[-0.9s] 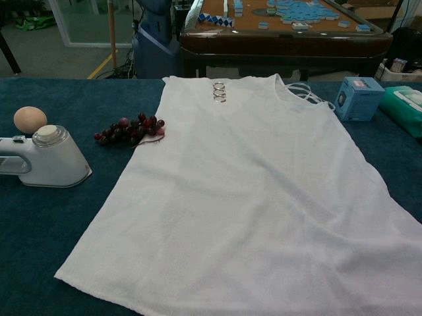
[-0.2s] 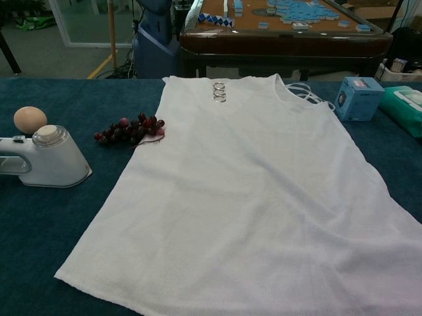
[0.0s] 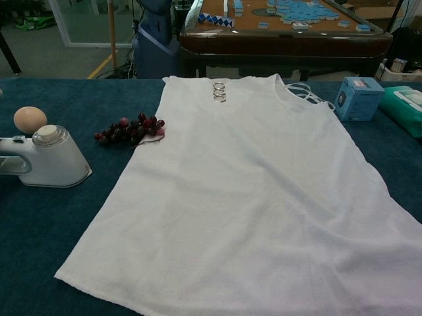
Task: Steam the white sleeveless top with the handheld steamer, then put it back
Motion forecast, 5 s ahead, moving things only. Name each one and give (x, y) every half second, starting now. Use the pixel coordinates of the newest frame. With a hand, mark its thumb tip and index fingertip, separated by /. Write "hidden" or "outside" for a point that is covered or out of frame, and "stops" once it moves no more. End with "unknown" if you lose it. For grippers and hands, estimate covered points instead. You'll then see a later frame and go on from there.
white handheld steamer: (47, 157) (47, 157) (47, 157) (47, 157) (53, 155) (60, 143) (78, 132) (120, 139) (155, 159) (169, 174) (186, 182)
left robot hand: (0, 158)/(1, 93) (11, 170)/(25, 109) (19, 162)/(32, 119) (21, 157)/(29, 134) (28, 153)/(35, 135) (37, 145)/(43, 127) (54, 136)/(62, 117) (95, 137)/(106, 117) (133, 153)/(146, 135) (146, 168)/(157, 147) (163, 174)/(173, 152)
right robot hand: outside outside outside outside outside outside outside (412, 200)/(346, 178) (392, 214)/(328, 199) (388, 220)/(325, 206) (389, 222)/(326, 207)

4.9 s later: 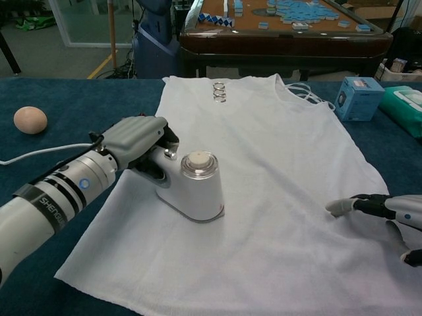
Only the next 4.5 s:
white handheld steamer: (187, 184) (184, 172) (179, 161) (179, 174) (178, 201) (166, 226) (142, 219) (106, 180) (72, 148) (61, 146)
left robot hand: (163, 176)/(173, 154) (162, 166)/(171, 145) (159, 157)/(167, 137) (157, 168)/(167, 146) (154, 191)/(168, 168) (138, 212)/(158, 189) (112, 204)/(135, 181) (78, 170)/(98, 148) (49, 144)/(63, 124) (39, 145)/(50, 126)
right robot hand: (389, 222)/(326, 207) (389, 221)/(327, 207) (389, 221)/(327, 206) (389, 223)/(326, 208) (390, 226)/(327, 211) (392, 226)/(328, 210) (394, 200)/(335, 173) (410, 121)/(368, 82) (421, 75)/(404, 31) (421, 78)/(413, 33)

